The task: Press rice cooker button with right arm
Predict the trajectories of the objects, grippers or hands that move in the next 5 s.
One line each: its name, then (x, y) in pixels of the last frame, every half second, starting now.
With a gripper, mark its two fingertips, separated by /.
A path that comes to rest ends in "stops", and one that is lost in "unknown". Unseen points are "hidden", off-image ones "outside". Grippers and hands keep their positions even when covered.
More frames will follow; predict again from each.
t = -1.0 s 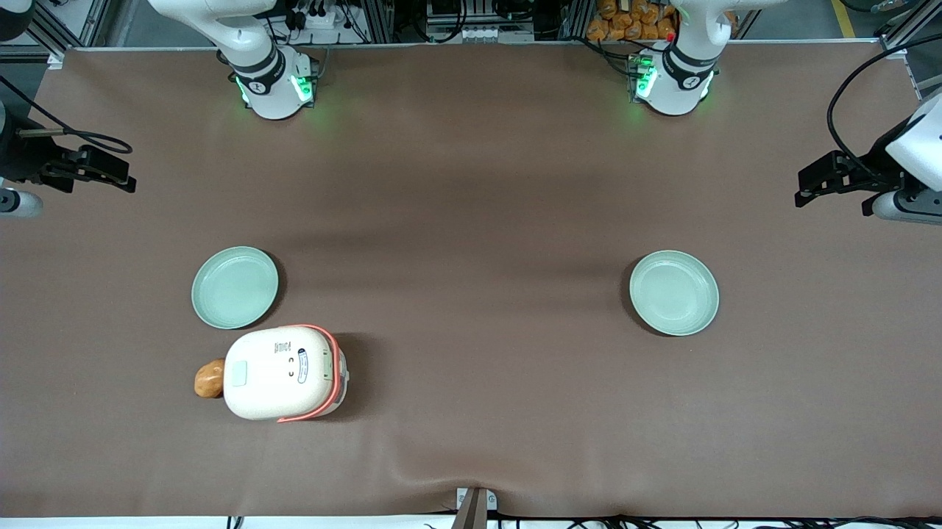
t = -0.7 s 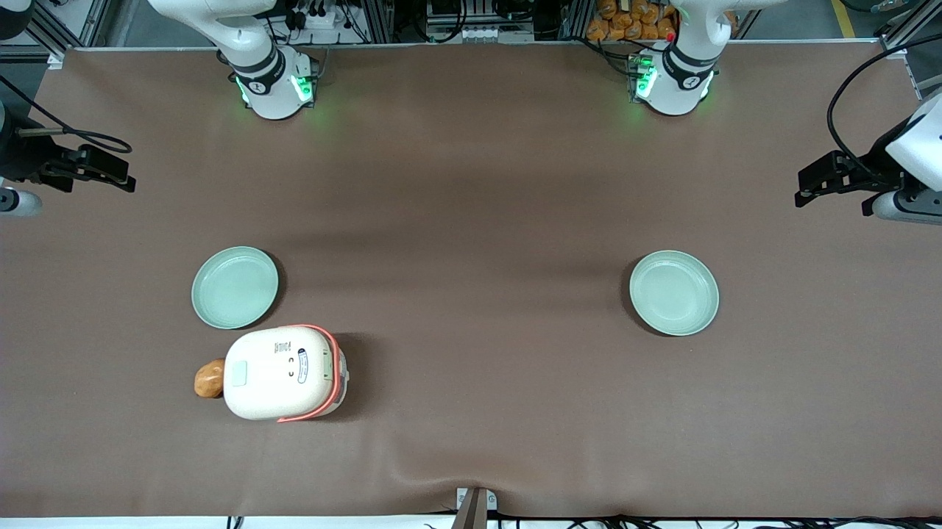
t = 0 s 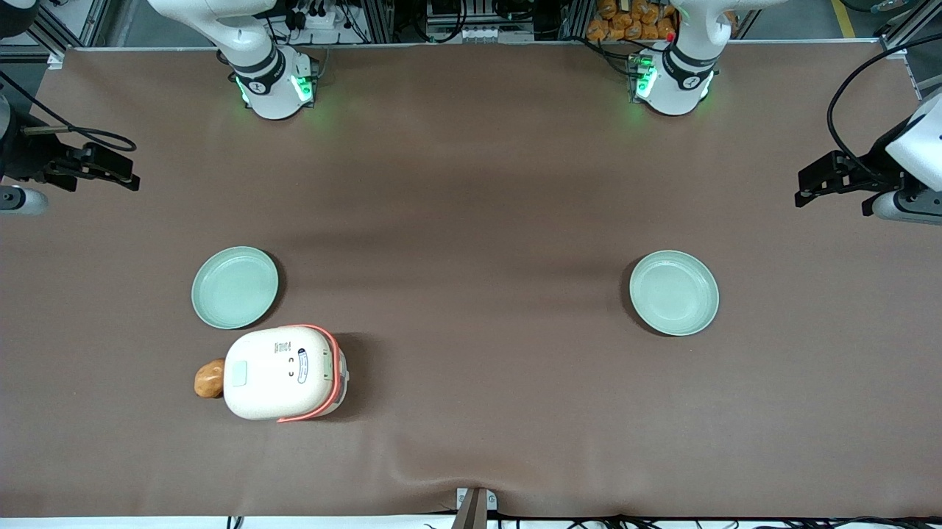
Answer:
left gripper: (138, 188)/(132, 168) (155, 185)/(150, 165) (175, 217)/(172, 197) (198, 290)/(201, 266) (210, 350)/(219, 321) (222, 371)/(235, 344) (227, 373)/(240, 347) (232, 375)/(246, 350) (235, 372)/(247, 347) (235, 364)/(243, 339) (234, 355)/(239, 330)

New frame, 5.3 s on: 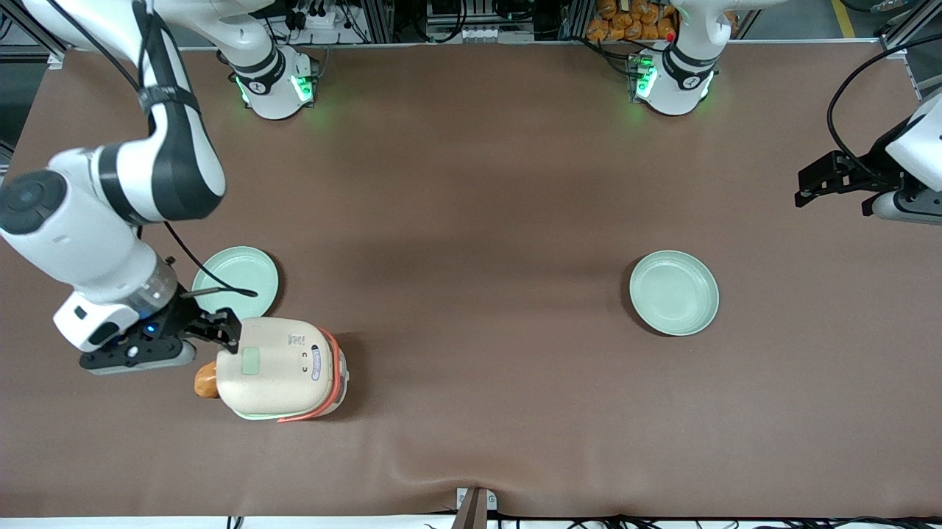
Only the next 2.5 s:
left gripper: (234, 350)/(237, 325) (224, 288)/(225, 267) (181, 198)/(178, 178) (127, 173)/(121, 153) (124, 165)/(119, 145) (122, 157)/(118, 137)

